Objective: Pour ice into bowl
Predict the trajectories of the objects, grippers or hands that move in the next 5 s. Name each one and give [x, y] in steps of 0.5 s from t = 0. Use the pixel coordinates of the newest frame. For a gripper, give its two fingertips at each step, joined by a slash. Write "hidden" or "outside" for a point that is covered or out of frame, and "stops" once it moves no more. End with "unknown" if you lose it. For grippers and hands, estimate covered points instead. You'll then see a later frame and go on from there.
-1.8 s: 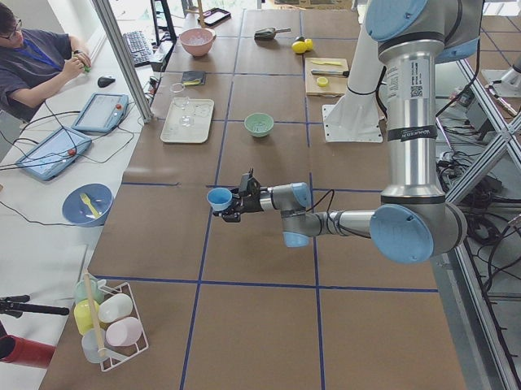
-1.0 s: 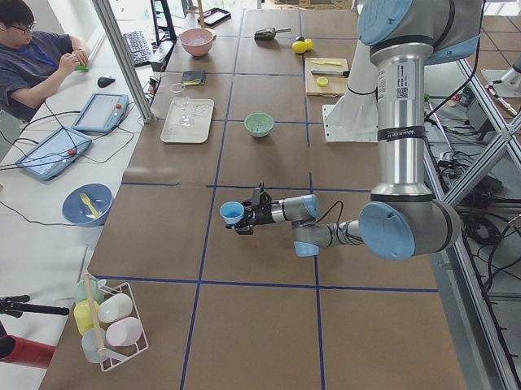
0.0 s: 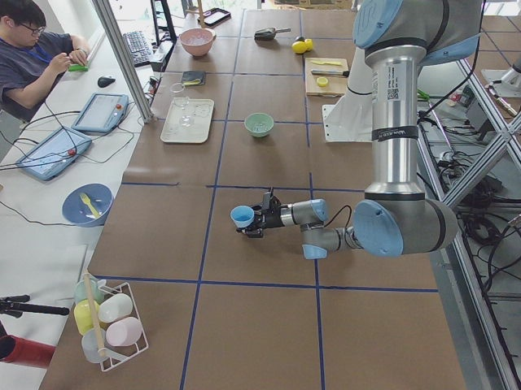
robot's left gripper: [237, 230]/[240, 217] [238, 230]/[241, 216] [237, 229]/[240, 210] [234, 221]/[237, 201] [234, 210]/[240, 190] [219, 207]/[231, 192] [196, 205]/[212, 193] [166, 226]/[186, 214] [195, 264]/[208, 240] [227, 294]/[230, 263] [232, 297]/[233, 265]
robot's right gripper: [265, 4]/outside [265, 4]/outside [265, 4]/outside [265, 4]/outside [265, 4]/outside [265, 4]/outside [265, 4]/outside [265, 4]/outside [264, 3]/outside [259, 3]/outside [254, 20]/[251, 13]

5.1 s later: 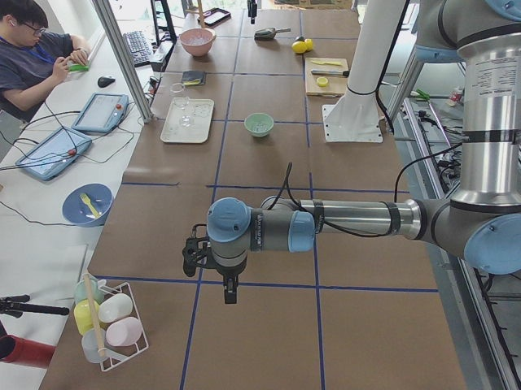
green bowl: [259, 124] [259, 124] [259, 124] [259, 124] [259, 124] [259, 124] [257, 119] [255, 109] [250, 75] [252, 67] [254, 59]
robot's left gripper: [232, 296]/[232, 265] [227, 290]/[229, 258] [224, 287]/[227, 256] stops
robot's right gripper: [254, 23]/[251, 17] [259, 52]/[257, 45] [262, 88]/[262, 79] [257, 109]/[257, 99] [257, 117]/[258, 108] [258, 118]/[258, 111] [259, 116]/[259, 115] [255, 102]/[255, 101] [250, 68]/[250, 67] [252, 43]/[252, 43] [260, 39]/[260, 38]

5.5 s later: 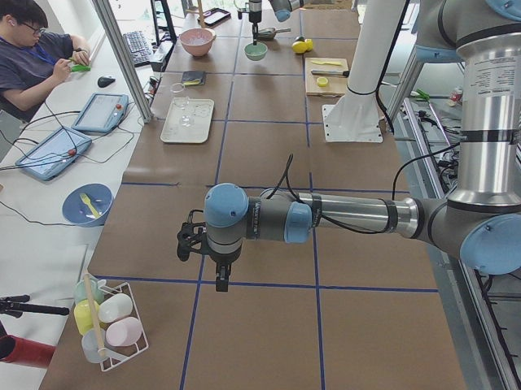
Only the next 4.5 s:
robot's right gripper: [256, 46]/[256, 45] [256, 49]/[256, 49] [257, 51]/[257, 50] [254, 44]/[253, 39] [254, 21]/[252, 15] [258, 6]/outside [261, 3]/outside [262, 4]/outside stops

